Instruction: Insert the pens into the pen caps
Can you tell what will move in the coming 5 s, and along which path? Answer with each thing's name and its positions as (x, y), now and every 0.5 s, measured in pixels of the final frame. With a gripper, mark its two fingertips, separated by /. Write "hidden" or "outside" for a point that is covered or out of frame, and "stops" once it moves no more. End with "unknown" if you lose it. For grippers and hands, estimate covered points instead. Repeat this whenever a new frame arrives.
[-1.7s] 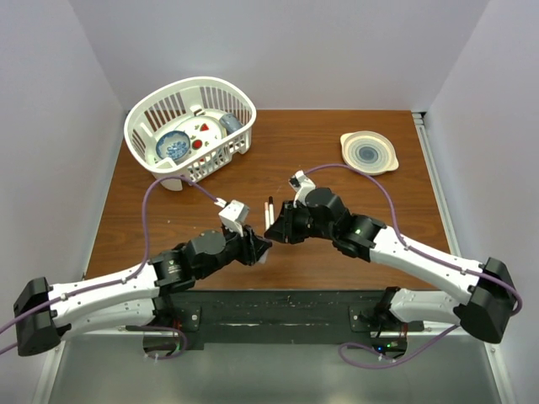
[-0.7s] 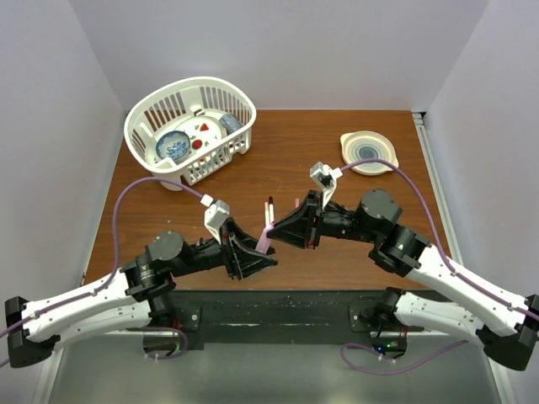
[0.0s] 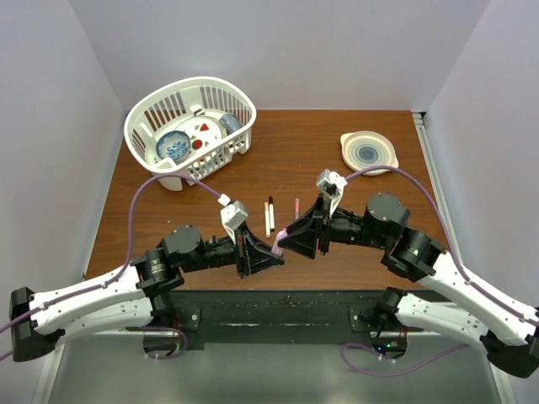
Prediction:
pink highlighter pen: (279, 244) (247, 220) (245, 213) (252, 213) (252, 212) (252, 211) (259, 232) (261, 234) (262, 232) (259, 231) (256, 235)
pink highlighter cap: hidden (379, 239) (379, 239) (379, 239) (375, 238) (372, 237) (326, 216) (289, 202) (269, 204) (262, 209) hidden
robot's left gripper: (283, 256)/(284, 259) (246, 225)/(249, 227) (252, 228)/(255, 230) (251, 223)/(254, 225) (251, 223)/(253, 225) (251, 223)/(253, 225) (260, 242)/(262, 244) (264, 248)/(266, 249) (264, 243)/(266, 245) (262, 243)/(263, 244) (259, 245)/(261, 246)
robot's right gripper: (278, 241)/(282, 230) (293, 219)/(311, 216) (348, 207)/(366, 212) (370, 228)/(393, 236) (368, 235)/(381, 240) (369, 236)/(376, 238) (329, 218)/(336, 219) (288, 194)/(294, 195) (265, 206)/(271, 207) (258, 213)/(265, 213) (255, 220)/(262, 219)

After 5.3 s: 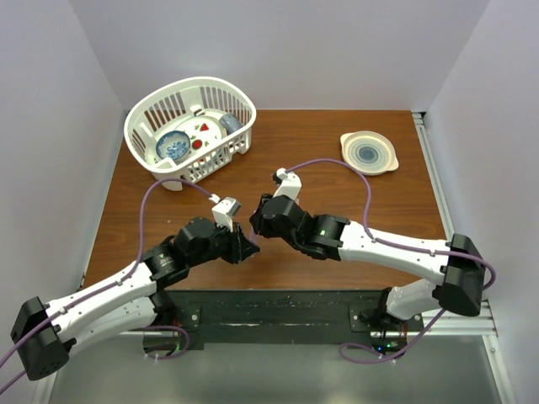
pink highlighter pen: (253, 238) (251, 228) (250, 226) (250, 237) (249, 248) (253, 253) (257, 258) (263, 257) (259, 239) (252, 223) (252, 227)
pink highlighter cap: hidden hidden (250, 211) (250, 223) (249, 235) (253, 241) (256, 246) (262, 244) (259, 226) (252, 209) hidden
robot's left gripper: (255, 245)/(258, 246) (259, 235)/(261, 236) (254, 239)/(256, 241) (258, 252)/(258, 255) (258, 255)/(258, 258) (263, 259)/(263, 262) (265, 265)/(265, 268) (271, 265)/(271, 268) (262, 230)/(263, 233) (253, 235)/(256, 235) (249, 235)/(253, 235)
robot's right gripper: (251, 221)/(258, 221) (245, 226)/(258, 226) (241, 227)/(263, 219) (237, 229)/(254, 209) (239, 227)/(243, 223) (239, 236)/(242, 232) (244, 246)/(247, 241) (250, 244)/(252, 240) (291, 224)/(310, 211) (294, 231)/(319, 219) (293, 234)/(319, 223)

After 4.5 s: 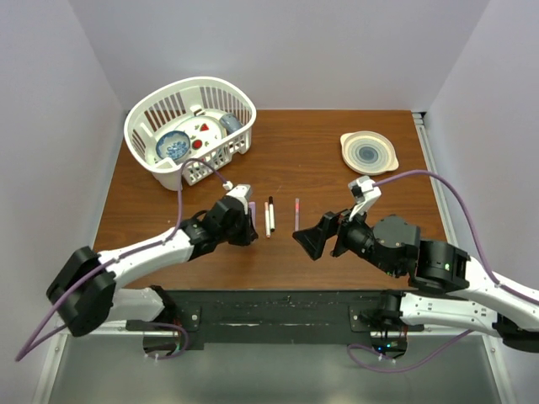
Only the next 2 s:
robot's left gripper: (253, 234)/(256, 235) (249, 235)/(253, 235) (242, 236)/(259, 236) (242, 214)/(258, 223) (237, 214)/(250, 228)

